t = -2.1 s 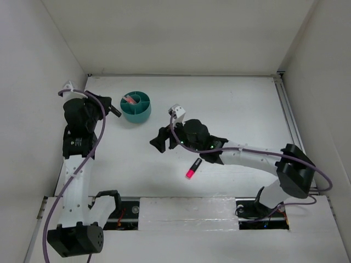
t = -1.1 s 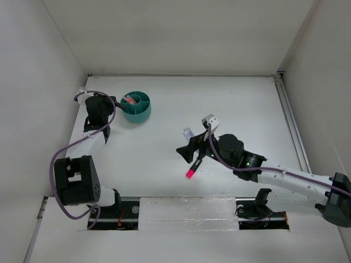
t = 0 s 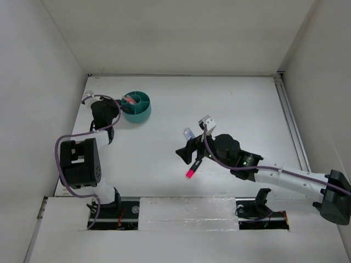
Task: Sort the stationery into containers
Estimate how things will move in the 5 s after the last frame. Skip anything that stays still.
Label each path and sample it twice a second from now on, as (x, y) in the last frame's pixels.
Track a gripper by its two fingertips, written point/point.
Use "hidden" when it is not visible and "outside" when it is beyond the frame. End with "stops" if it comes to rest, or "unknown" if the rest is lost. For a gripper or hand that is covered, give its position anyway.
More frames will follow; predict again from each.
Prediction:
robot's left gripper: (117, 102)/(118, 100) (117, 101)/(119, 99) (116, 106)/(122, 98) (101, 113)/(109, 97) (108, 127)/(117, 112) (112, 130)/(122, 117) (114, 129)/(124, 116) (114, 129)/(124, 116) (114, 129)/(124, 116) (118, 127)/(128, 116) (137, 130)/(150, 123)
robot's right gripper: (176, 150)/(189, 141) (176, 150)/(189, 140) (176, 151)/(189, 140) (191, 151)/(209, 149) (195, 160)/(212, 164) (193, 159)/(208, 164) (189, 166)/(205, 171) (188, 168)/(201, 172) (191, 170)/(197, 172) (189, 164)/(195, 163) (175, 162)/(177, 157)

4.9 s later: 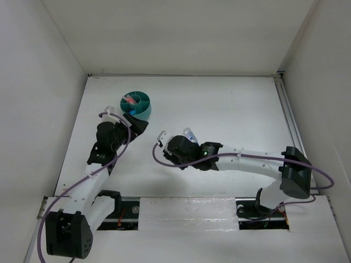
black highlighter with pink cap: hidden (167, 152) (168, 148) (163, 151) (168, 144) (164, 134) (156, 123) (152, 122) (151, 123) (144, 114) (130, 100)
robot's left gripper: (134, 130)/(147, 122) (145, 129)/(157, 124) (157, 132)/(166, 128) (165, 132)/(169, 131) (164, 137)/(167, 138) (149, 121)/(157, 119) (147, 120)/(153, 117) (147, 117)/(150, 115) (149, 116)/(150, 115) (139, 100)/(140, 99) (114, 87)/(115, 86)
robot's right gripper: (176, 160)/(179, 155) (173, 158)/(173, 152) (174, 150)/(173, 145) (169, 155)/(167, 149) (175, 152)/(174, 146) (169, 136)/(171, 130) (156, 129)/(160, 124) (153, 130)/(156, 126) (152, 132)/(155, 127) (160, 134)/(174, 121) (181, 138)/(196, 124)

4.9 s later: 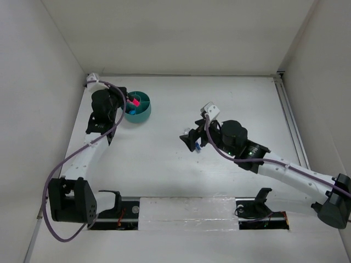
black highlighter with pink cap: (131, 99) (127, 101) (123, 103) (120, 105) (122, 105) (125, 108) (129, 109) stops
robot's left gripper: (123, 88)/(124, 88) (104, 91)/(105, 90) (107, 94)/(107, 93) (110, 97)/(111, 96) (111, 96)/(112, 95) (114, 98)/(116, 95) (109, 107)/(120, 94) (98, 113)/(107, 96) (96, 124)/(109, 108) (95, 129)/(112, 116) (98, 128)/(115, 116)
robot's right gripper: (180, 136)/(194, 122) (183, 141)/(198, 127) (184, 142)/(198, 127) (186, 143)/(200, 128) (188, 142)/(202, 128) (189, 142)/(204, 128) (190, 140)/(204, 127) (190, 140)/(205, 129) (191, 126)/(210, 118) (190, 134)/(207, 125) (191, 143)/(203, 138)

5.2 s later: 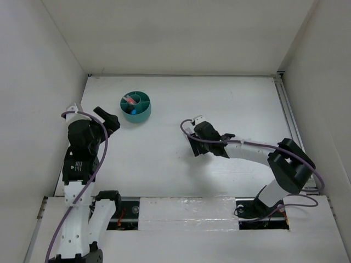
clear glue bottle with blue cap: (192, 140) (192, 140) (192, 140) (192, 140) (192, 139) (190, 139) (178, 138) (161, 135) (151, 134) (148, 130) (148, 128)
robot's left gripper: (98, 128)/(116, 116) (101, 128)/(118, 116) (102, 128)/(119, 116) (102, 127)/(120, 116) (102, 127)/(120, 116) (103, 127)/(120, 116) (111, 126)/(128, 117) (123, 125)/(139, 120) (128, 125)/(143, 122) stops
robot's right gripper: (194, 150)/(205, 144) (193, 150)/(203, 146) (193, 149)/(201, 145) (193, 145)/(199, 142) (194, 145)/(198, 143) (194, 145)/(198, 143) (189, 141)/(193, 137) (167, 144)/(168, 140) (156, 139)/(157, 134) (153, 136)/(154, 132) (153, 132)/(154, 127)

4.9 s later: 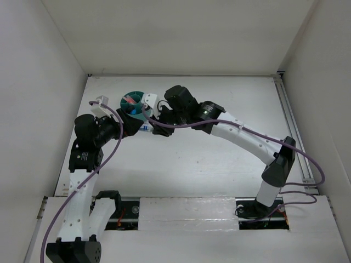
clear glue bottle with blue cap: (148, 128) (148, 128) (150, 134) (153, 142) (150, 148) stops
robot's left gripper: (127, 124)/(142, 121) (127, 123)/(142, 121) (126, 123)/(141, 121) (136, 126)/(148, 127) (151, 131)/(159, 139) (159, 137)/(163, 148) (160, 139)/(163, 147) (161, 141)/(163, 146) stops
robot's right gripper: (152, 132)/(154, 127) (153, 132)/(154, 127) (159, 137)/(159, 132) (161, 141)/(160, 136) (161, 144)/(158, 139) (162, 145)/(160, 139) (164, 145)/(161, 140) (162, 145)/(159, 140) (160, 144)/(157, 138) stops

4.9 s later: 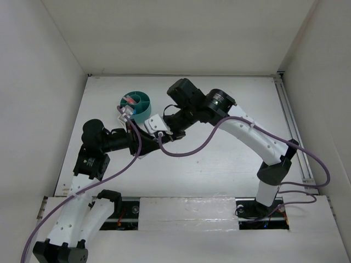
clear glue bottle with blue cap: (150, 148) (149, 147) (147, 143) (141, 123) (143, 95) (149, 92) (152, 95) (149, 94) (144, 93) (148, 94) (148, 96)
robot's left gripper: (160, 141)/(162, 144) (159, 140)/(161, 143) (156, 138)/(159, 141) (143, 121)/(147, 121) (144, 95)/(148, 95) (152, 87)/(156, 89) (158, 93)/(161, 96) (155, 91)/(158, 94) (148, 87)/(151, 90) (153, 90)/(156, 93) (153, 92)/(156, 95)
robot's right gripper: (159, 144)/(156, 138) (158, 144)/(153, 134) (156, 143)/(148, 120) (158, 137)/(158, 112) (172, 126)/(180, 103) (177, 136)/(184, 113) (177, 140)/(183, 117) (176, 142)/(181, 119) stops

